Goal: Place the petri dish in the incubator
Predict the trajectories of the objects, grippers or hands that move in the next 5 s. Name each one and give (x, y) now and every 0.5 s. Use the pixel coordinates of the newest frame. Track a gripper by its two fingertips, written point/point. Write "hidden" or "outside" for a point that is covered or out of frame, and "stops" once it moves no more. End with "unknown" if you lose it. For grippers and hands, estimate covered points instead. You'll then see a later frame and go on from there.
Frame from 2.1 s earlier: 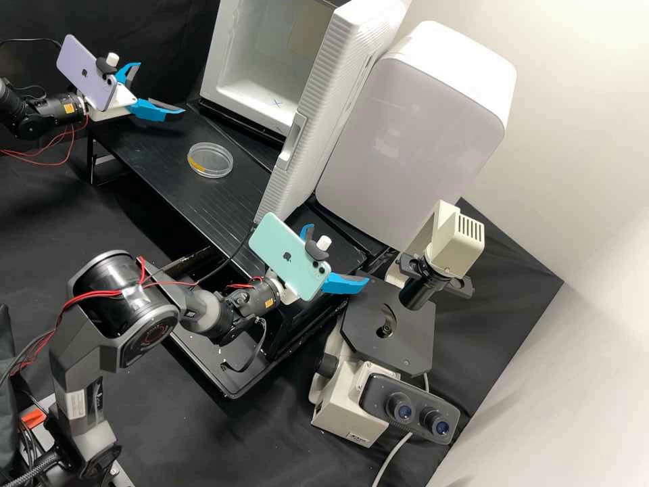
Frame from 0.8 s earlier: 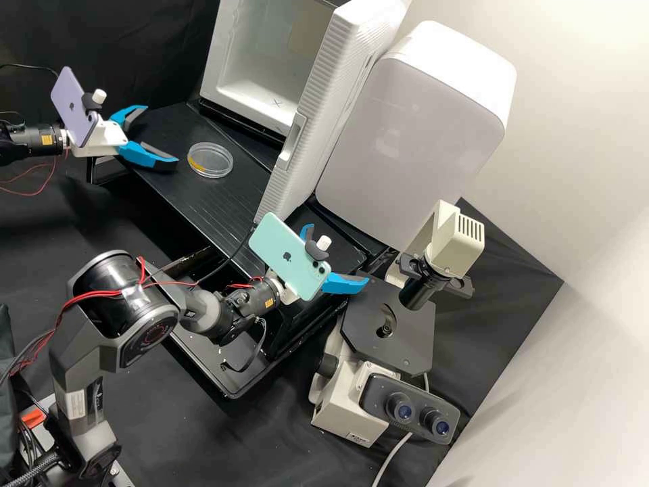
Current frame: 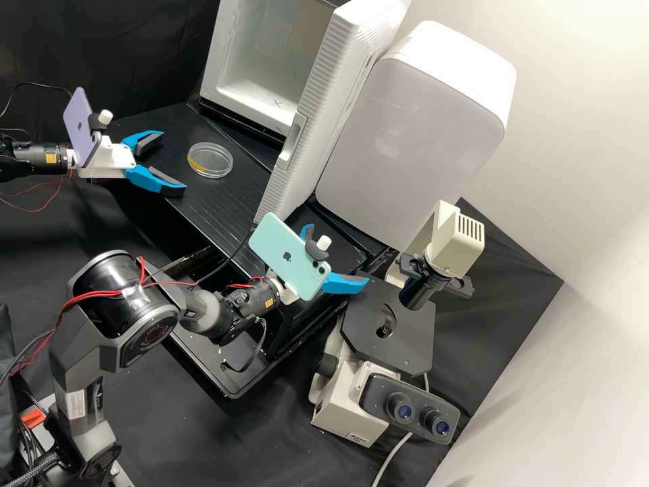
robot's left gripper: (178, 189)/(155, 139) (186, 187)/(163, 137) (202, 184)/(180, 133) (208, 182)/(186, 134) (211, 186)/(191, 142) (204, 177)/(179, 135) (208, 177)/(183, 134) (215, 173)/(188, 131) (217, 173)/(190, 129) (214, 157)/(201, 138) (213, 153)/(199, 135)

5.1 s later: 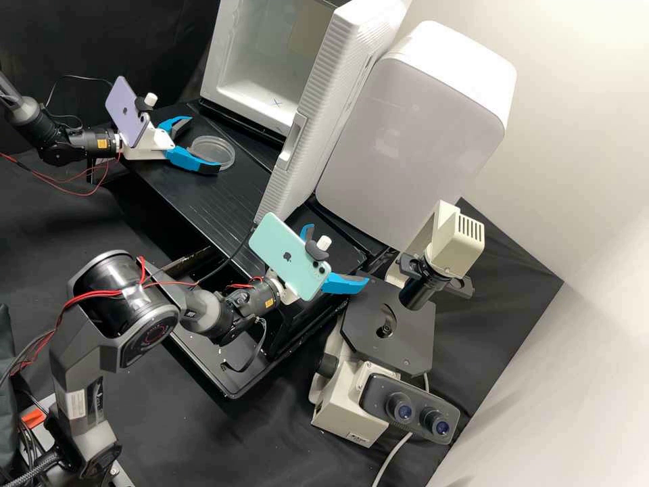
clear petri dish with yellow label: (212, 153) (212, 153) (212, 153) (212, 153) (212, 152) (212, 150) (214, 147) (219, 141) (226, 129) (234, 117) (248, 116)
robot's left gripper: (213, 153)/(199, 135) (213, 154)/(199, 136) (213, 154)/(199, 137) (212, 155)/(198, 136) (212, 155)/(198, 136) (212, 155)/(199, 136) (216, 154)/(202, 135) (217, 155)/(204, 137) (223, 155)/(210, 137) (232, 127)/(218, 107) (244, 119)/(230, 100)

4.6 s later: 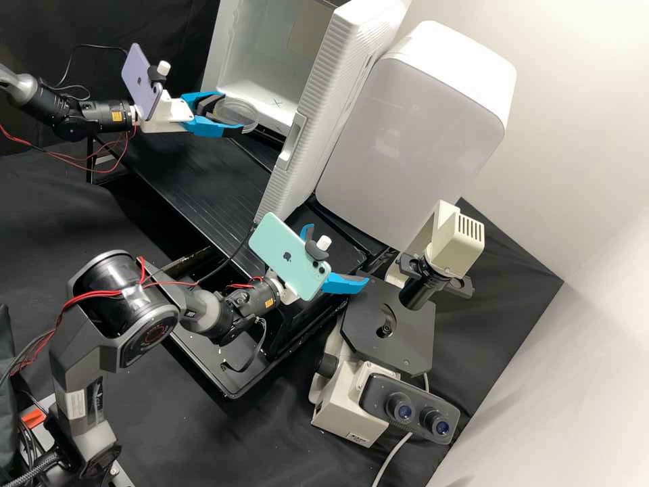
clear petri dish with yellow label: (235, 115) (252, 117) (266, 110) (277, 96) (283, 94) stops
robot's left gripper: (233, 124)/(219, 104) (249, 121)/(236, 102) (266, 116)/(251, 96) (280, 104)/(262, 84) (288, 100)/(269, 81) (290, 106)/(269, 86) (292, 109)/(271, 91) (292, 107)/(271, 90) (302, 119)/(253, 81) stops

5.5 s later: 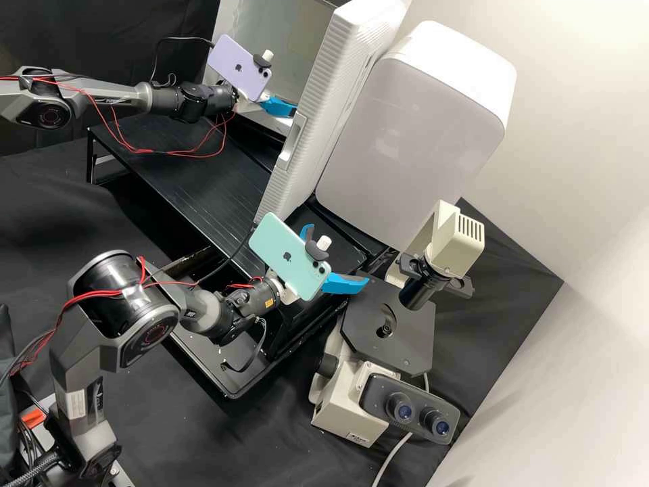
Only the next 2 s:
robot's left gripper: (298, 115)/(249, 77) (298, 115)/(249, 77) (292, 119)/(244, 80) (286, 118)/(238, 76) (279, 119)/(234, 74)

